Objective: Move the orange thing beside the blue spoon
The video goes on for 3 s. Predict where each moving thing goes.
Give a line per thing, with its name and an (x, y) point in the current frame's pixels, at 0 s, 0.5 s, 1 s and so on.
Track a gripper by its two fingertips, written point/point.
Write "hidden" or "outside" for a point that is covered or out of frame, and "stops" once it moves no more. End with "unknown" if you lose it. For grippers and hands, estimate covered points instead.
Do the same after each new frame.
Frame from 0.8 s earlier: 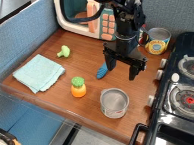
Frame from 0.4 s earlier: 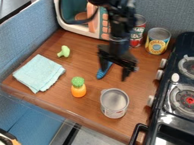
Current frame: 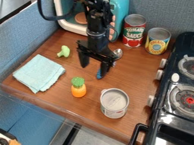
orange toy pineapple: (79, 87) (79, 87) (79, 87) (82, 86) (98, 74) (119, 71) (132, 69)
robot gripper: (84, 67)/(102, 76) (69, 72)/(88, 82) (66, 84)/(85, 94) (73, 83)/(87, 91) (90, 71)/(103, 78) (111, 68)/(124, 74) (124, 66)/(137, 72)

